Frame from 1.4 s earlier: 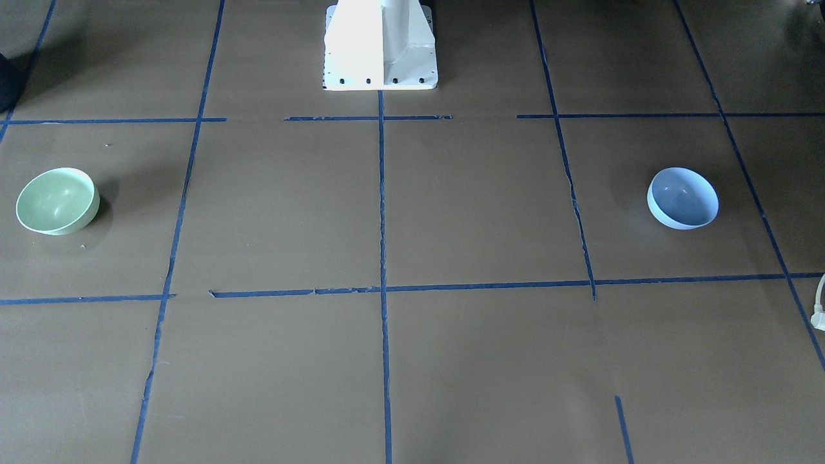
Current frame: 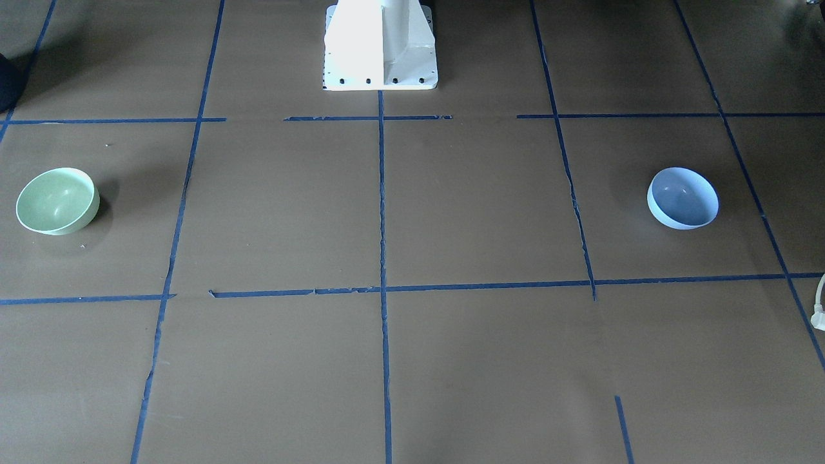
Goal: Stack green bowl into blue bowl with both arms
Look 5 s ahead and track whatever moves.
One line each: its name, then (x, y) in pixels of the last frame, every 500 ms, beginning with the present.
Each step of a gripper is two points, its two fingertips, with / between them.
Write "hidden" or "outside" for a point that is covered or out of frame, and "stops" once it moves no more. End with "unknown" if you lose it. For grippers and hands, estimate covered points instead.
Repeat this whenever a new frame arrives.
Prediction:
blue bowl: (682, 200) (682, 200) (682, 200) (682, 200) (675, 198) (645, 189) (605, 184) (522, 195) (439, 205) (381, 213) (382, 214)
robot's left gripper: outside (823, 172)/(783, 172) (760, 189)/(724, 190) (733, 194)/(699, 195) (707, 197)/(699, 197) (688, 187)/(686, 187) (625, 184)/(624, 184) (463, 198)/(461, 199) (412, 198)/(410, 198) (419, 197)/(405, 200) (444, 190)/(402, 197)

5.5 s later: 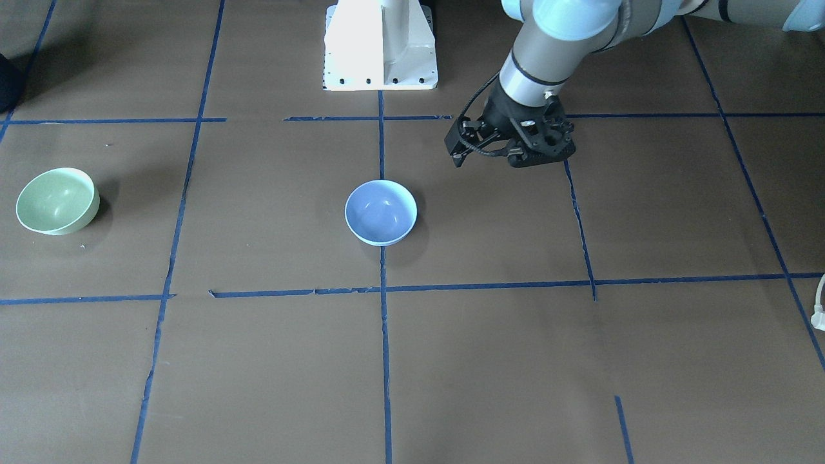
green bowl: (58, 202) (58, 202) (58, 202) (57, 201) (63, 199) (96, 198) (130, 196) (205, 191) (285, 187) (365, 182) (380, 196)
robot's left gripper: (507, 154)/(459, 161) (583, 120)/(532, 125) (643, 99)/(589, 103) (656, 97)/(602, 102) (661, 99)/(606, 105) (694, 102)/(639, 107) (785, 119)/(725, 120) outside/(784, 146) outside/(793, 161) outside/(820, 173) outside
robot's right gripper: outside outside (32, 192)/outside (50, 196)/(16, 196) (41, 199)/(37, 199) (47, 194)/(45, 194) (96, 198)/(95, 198) (212, 196)/(210, 196) (316, 174)/(314, 174) (342, 190)/(340, 190) (353, 196)/(351, 196)

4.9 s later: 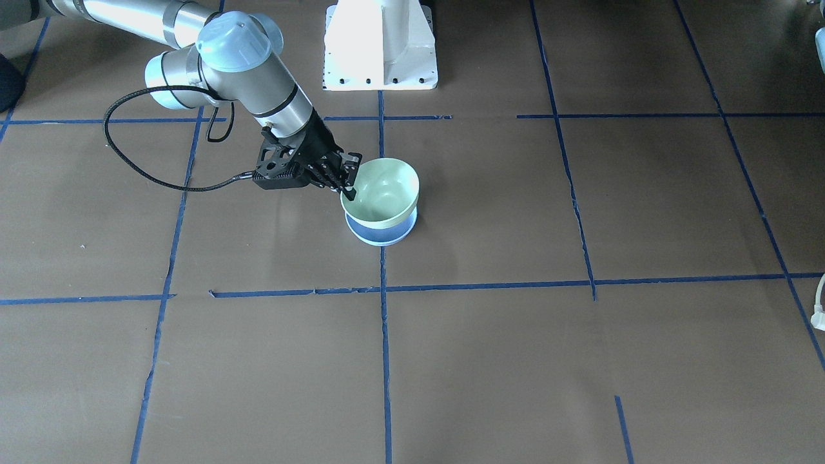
robot's right gripper: (353, 196)/(351, 196) (353, 196)/(350, 196) (364, 196)/(337, 196) (347, 202)/(305, 199) (229, 205)/(175, 208) (49, 194)/outside outside outside outside stops

